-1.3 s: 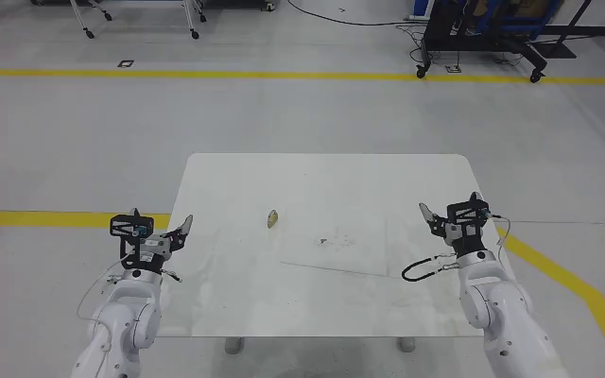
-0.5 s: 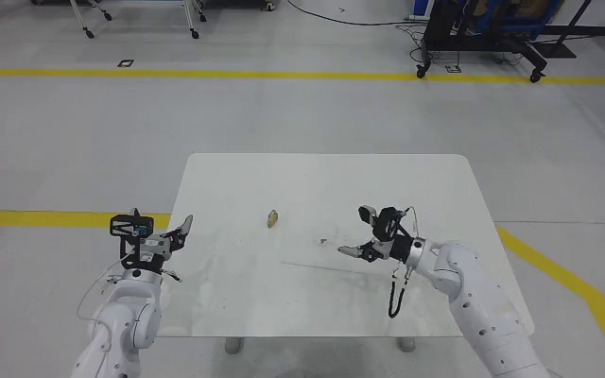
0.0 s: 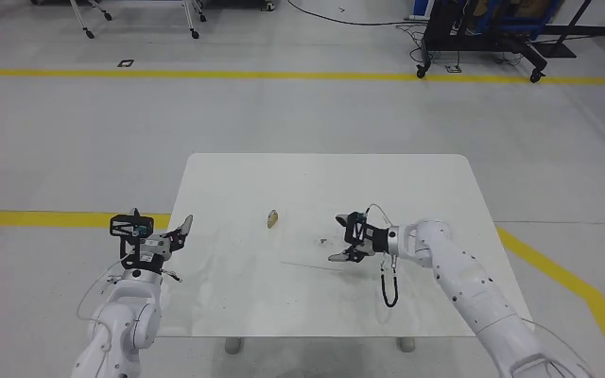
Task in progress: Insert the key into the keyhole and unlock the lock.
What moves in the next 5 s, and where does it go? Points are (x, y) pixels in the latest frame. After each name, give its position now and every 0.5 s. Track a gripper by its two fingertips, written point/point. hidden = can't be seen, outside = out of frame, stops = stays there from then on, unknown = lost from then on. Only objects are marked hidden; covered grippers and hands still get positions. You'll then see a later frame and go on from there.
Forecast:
small metal key: (323, 241) hidden hidden hidden hidden hidden hidden hidden hidden (344, 214) (340, 213)
clear plastic sheet: (336, 240) (337, 236) (339, 233) (342, 230) (345, 229) (345, 229) (345, 229) (345, 232) (345, 235) stops
robot's left gripper: (137, 211)/(197, 218) (137, 211)/(197, 218) (137, 211)/(197, 218) (137, 211)/(197, 218) (137, 211)/(197, 218) (190, 180)/(244, 211) (272, 191)/(296, 233) (283, 196)/(300, 237) (285, 194)/(306, 236) (265, 177)/(302, 214) (272, 179)/(305, 217)
robot's right gripper: (330, 264)/(338, 218) (320, 249)/(323, 230) (319, 241)/(319, 241) (325, 233)/(325, 233) (326, 233)/(326, 233) (326, 233)/(326, 233) (326, 233)/(326, 233) (326, 232)/(326, 232) (333, 227)/(333, 227) (342, 211)/(342, 210) (343, 207)/(343, 207)

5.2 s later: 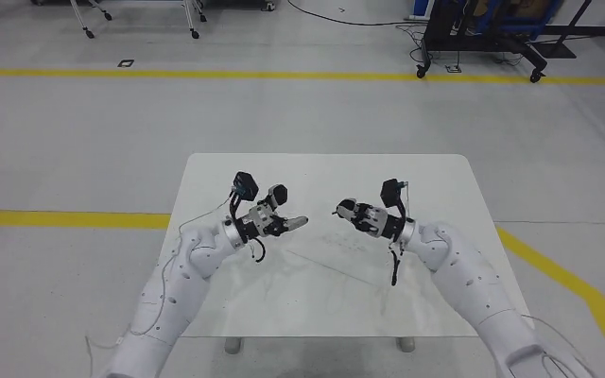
small metal key: (337, 213) (326, 209) (316, 205) (315, 202) (314, 201) (313, 199) (317, 210) (319, 217) (318, 216) (328, 208) (335, 203)
robot's left gripper: (285, 189)/(307, 223) (293, 189)/(293, 203) (309, 199)/(312, 206) (315, 204)/(316, 207) (313, 202)/(313, 202) (310, 199)/(310, 199) (313, 209)/(313, 209) (316, 217)/(316, 217) (314, 214)/(314, 214) (287, 188)/(295, 199) (259, 173)/(279, 185)
robot's right gripper: (336, 208)/(336, 207) (318, 205)/(318, 204) (316, 200)/(316, 200) (314, 197)/(314, 197) (314, 197)/(314, 197) (320, 202)/(317, 195) (327, 217)/(329, 202) (317, 223)/(318, 214) (317, 217)/(318, 217) (327, 211)/(327, 210) (336, 204)/(336, 204)

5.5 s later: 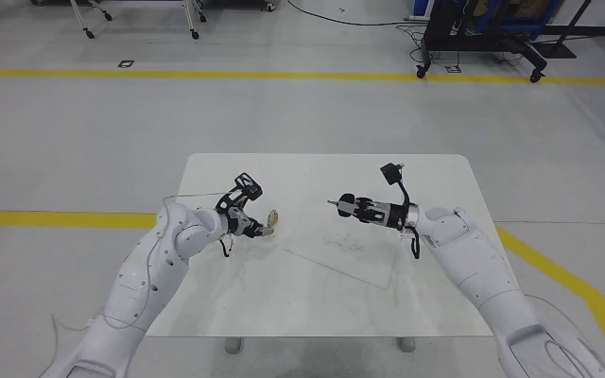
small metal key: (335, 203) (335, 203) (335, 203) (335, 203) (335, 203) (335, 203) (333, 201) (330, 195) (337, 186) (334, 181) (324, 193)
brass padlock: (272, 218) (272, 218) (273, 217) (273, 215) (279, 214) (286, 213) (290, 211) (292, 210) (294, 198) (296, 183) (296, 184)
robot's left gripper: (246, 203)/(275, 234) (264, 208)/(277, 223) (275, 215)/(275, 215) (273, 215)/(274, 215) (272, 209)/(272, 210) (278, 203)/(278, 203) (297, 200)/(297, 200) (299, 203)/(299, 203) (301, 191)/(301, 191) (301, 175)/(301, 175) (301, 176)/(300, 175)
robot's right gripper: (336, 204)/(336, 204) (336, 204)/(336, 204) (336, 204)/(336, 204) (336, 204)/(336, 204) (336, 204)/(336, 204) (336, 204)/(336, 204) (336, 204)/(336, 204) (332, 196)/(332, 196) (339, 187)/(339, 187) (334, 183)/(334, 183) (326, 194)/(326, 194)

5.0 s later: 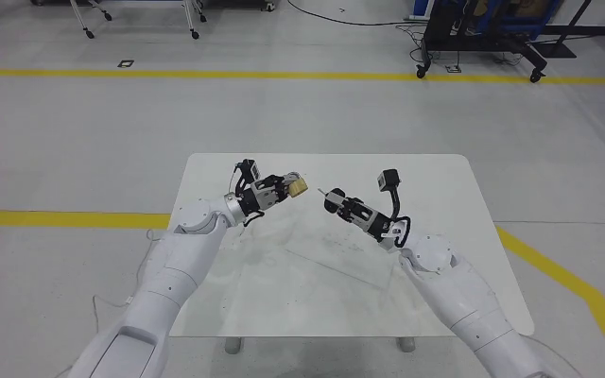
small metal key: (324, 193) (315, 200) (306, 202) (307, 199) stops
robot's right gripper: (326, 194)/(326, 194) (316, 203)/(316, 203) (308, 202)/(308, 202) (311, 197)/(311, 197) (315, 193)/(315, 193) (313, 194)/(313, 194) (314, 193)/(314, 193) (315, 192)/(315, 192) (314, 193)/(314, 193) (321, 188)/(321, 188) (314, 194)/(314, 194)

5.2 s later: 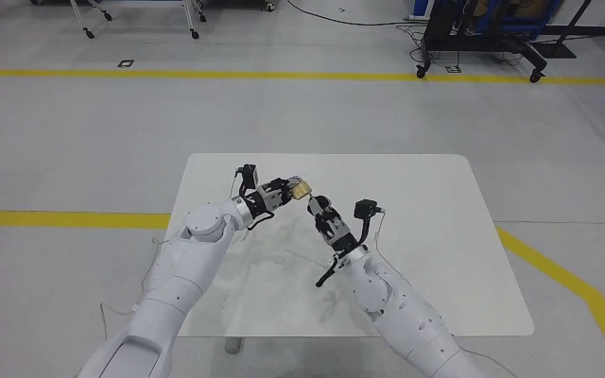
small metal key: (311, 197) (310, 200) (309, 204) (309, 204) (309, 201) (308, 196) (308, 191) (310, 192) (315, 193) (320, 195) (325, 195)
brass padlock: (300, 188) (301, 189) (303, 190) (304, 193) (304, 192) (303, 186) (304, 180) (306, 182) (310, 184) (314, 185) (317, 187)
robot's left gripper: (303, 179)/(303, 179) (303, 179)/(303, 178) (306, 181)/(306, 180) (309, 184)/(309, 184) (310, 186)/(310, 186) (307, 178)/(307, 177) (308, 170)/(308, 170) (309, 171)/(309, 171) (314, 175)/(314, 175) (317, 177)/(317, 177) (322, 180)/(322, 180)
robot's right gripper: (311, 198)/(311, 198) (309, 208)/(309, 208) (308, 210)/(308, 210) (308, 207)/(308, 207) (311, 201)/(313, 204) (313, 201)/(320, 212) (327, 199)/(313, 214) (315, 197)/(309, 204) (312, 197)/(312, 197) (322, 194)/(321, 195) (328, 193)/(328, 194)

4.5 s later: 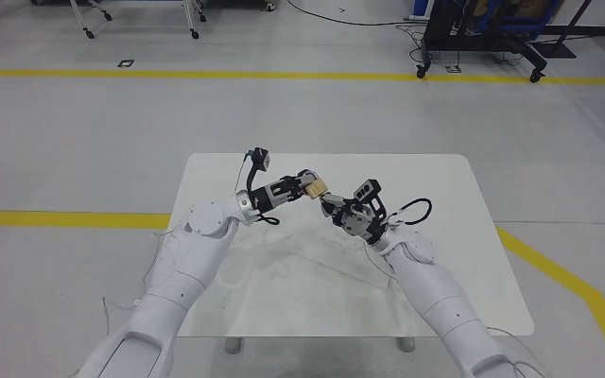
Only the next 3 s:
small metal key: (320, 195) (325, 195) (326, 209) (324, 232) (320, 244) (310, 241) (310, 241)
brass padlock: (314, 185) (317, 187) (319, 200) (320, 221) (318, 234) (311, 231) (311, 231)
robot's left gripper: (317, 177)/(317, 177) (322, 180)/(322, 180) (314, 173)/(314, 173) (324, 210)/(324, 210) (313, 225)/(322, 226) (300, 216)/(331, 219) (293, 178)/(319, 182)
robot's right gripper: (322, 194)/(321, 195) (328, 193)/(328, 194) (337, 187)/(322, 203) (381, 182)/(364, 194) (386, 183)/(365, 198) (390, 178)/(373, 192) (447, 168)/(429, 171)

